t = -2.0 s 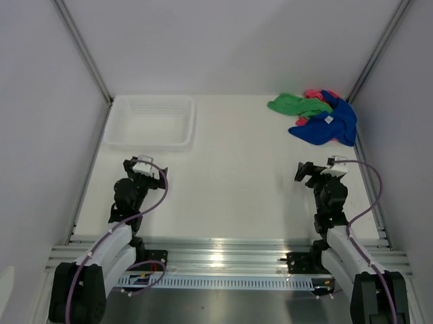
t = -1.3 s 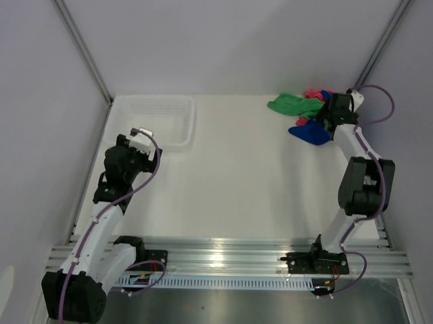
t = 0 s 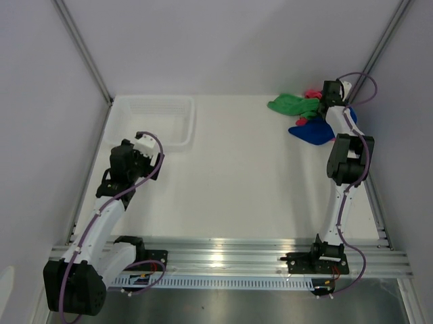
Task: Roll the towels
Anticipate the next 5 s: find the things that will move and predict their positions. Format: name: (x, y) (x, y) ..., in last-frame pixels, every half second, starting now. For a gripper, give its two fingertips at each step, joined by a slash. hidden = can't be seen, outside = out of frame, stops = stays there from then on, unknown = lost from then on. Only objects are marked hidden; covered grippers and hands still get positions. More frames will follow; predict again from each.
blue towel: (329, 124) (329, 124) (287, 145) (245, 167) (218, 181) (219, 182) (213, 187) (199, 202) stops
robot's left gripper: (135, 155)/(157, 163) (135, 155)/(157, 163) (136, 154)/(159, 164) (142, 152)/(163, 165) (176, 161)/(187, 177) (220, 131)/(229, 145) (204, 169)/(208, 184) (184, 188)/(187, 202) (218, 156)/(224, 167) (211, 167)/(216, 175) (212, 174)/(215, 178)
robot's right gripper: (325, 115)/(332, 118) (335, 115)/(335, 115) (320, 38)/(320, 38) (265, 85)/(265, 85) (268, 187)/(268, 187) (261, 200)/(261, 200) (254, 215)/(254, 215) (254, 215)/(254, 215) (256, 211)/(256, 211) stops

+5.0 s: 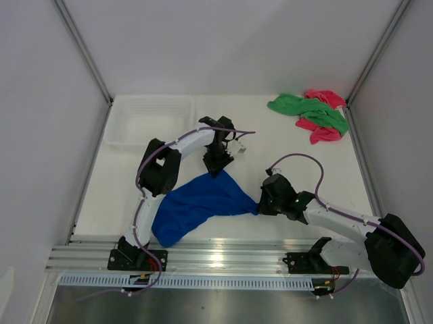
blue towel: (199, 205) (200, 205) (200, 204) (213, 185) (233, 70) (232, 101) (229, 147) (235, 151) (241, 126) (239, 104) (237, 76)
robot's left gripper: (212, 174)/(215, 178) (214, 173)/(217, 177) (216, 174)/(216, 174) (213, 134)/(213, 134) (181, 45)/(181, 45) (192, 76)/(192, 76) (183, 136)/(183, 136) (175, 119)/(175, 119) (176, 88)/(176, 88) (185, 61)/(185, 61) (190, 30)/(190, 30)
robot's right gripper: (258, 208)/(258, 208) (258, 208)/(258, 208) (259, 207)/(259, 207) (265, 142)/(265, 142) (272, 19)/(272, 19) (271, 76)/(271, 76) (273, 143)/(273, 143) (289, 105)/(289, 105) (289, 64)/(289, 64) (288, 47)/(288, 47) (287, 16)/(287, 16)

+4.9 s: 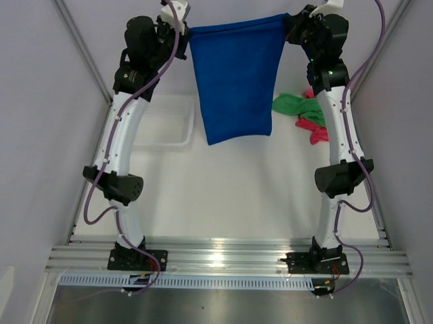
blue towel: (237, 78) (237, 62) (236, 96) (230, 138) (226, 161) (226, 169) (227, 177) (227, 177) (227, 178) (227, 181) (226, 184)
robot's left gripper: (190, 32)/(190, 32) (189, 22)/(189, 22) (196, 65)/(196, 65) (188, 136)/(188, 136) (181, 203)/(181, 203) (183, 217)/(183, 217) (175, 222)/(179, 230) (184, 206)/(187, 215) (194, 209)/(194, 217) (191, 214)/(191, 222) (189, 218)/(188, 227)
robot's right gripper: (287, 18)/(287, 18) (286, 8)/(286, 8) (283, 73)/(283, 73) (275, 142)/(275, 142) (260, 204)/(260, 204) (260, 219)/(260, 219) (260, 224)/(273, 227) (266, 210)/(266, 210) (265, 217)/(265, 217) (262, 222)/(262, 222) (266, 233)/(266, 233)

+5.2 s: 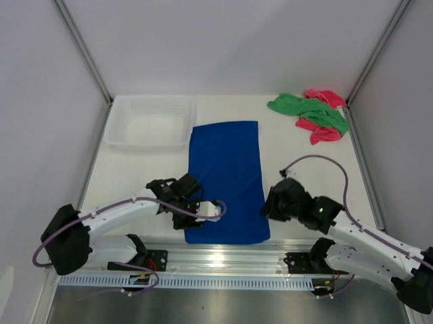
blue towel: (226, 185) (226, 185) (226, 185) (226, 185) (226, 192) (225, 203) (226, 207) (227, 209) (227, 210) (227, 204) (229, 181)
robot's left gripper: (189, 217)/(188, 228) (197, 157)/(204, 166) (195, 151)/(202, 159) (195, 151)/(202, 159) (192, 147)/(199, 156) (190, 149)/(198, 157) (209, 152)/(214, 161) (207, 170)/(211, 180) (209, 178)/(209, 178) (208, 152)/(208, 152) (205, 121)/(205, 121)
robot's right gripper: (261, 212)/(266, 213) (258, 119)/(269, 123) (251, 121)/(260, 125) (255, 128)/(255, 128) (249, 140)/(249, 140) (235, 197)/(235, 197) (238, 220)/(238, 220) (240, 219)/(240, 219) (244, 214)/(244, 214) (258, 169)/(258, 169) (265, 125)/(265, 125)

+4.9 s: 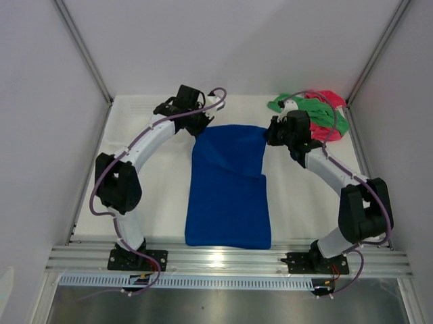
blue towel: (228, 188) (232, 160) (230, 167) (228, 174) (227, 179) (227, 180) (227, 180) stops
robot's left gripper: (203, 132)/(203, 132) (211, 93)/(211, 93) (207, 126)/(207, 126) (199, 148)/(199, 148) (198, 170)/(198, 170) (192, 181)/(195, 190) (201, 162)/(204, 165) (196, 178)/(198, 181) (193, 186)/(195, 190) (198, 172)/(200, 177) (192, 182)/(195, 186)
robot's right gripper: (264, 135)/(264, 135) (273, 100)/(273, 100) (267, 132)/(267, 132) (263, 162)/(263, 162) (261, 185)/(261, 185) (257, 190)/(268, 188) (259, 173)/(260, 173) (252, 185)/(252, 185) (250, 194)/(250, 194) (258, 185)/(263, 185) (255, 190)/(260, 190)

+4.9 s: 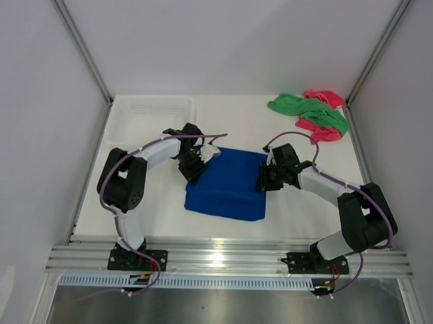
robot's left gripper: (192, 180)/(195, 185) (193, 186)/(194, 187) (192, 192)/(192, 192) (190, 196)/(190, 196) (191, 189)/(191, 189) (192, 200)/(192, 200) (191, 207)/(192, 209) (191, 206)/(192, 210) (191, 201)/(191, 209) (187, 202)/(186, 211) (189, 206)/(186, 215)
robot's right gripper: (255, 189)/(261, 189) (255, 195)/(258, 195) (256, 197)/(256, 197) (258, 203)/(258, 203) (263, 197)/(263, 197) (263, 210)/(263, 210) (259, 214)/(267, 214) (251, 202)/(253, 202) (252, 204)/(263, 206) (255, 211)/(267, 216) (253, 211)/(264, 216)

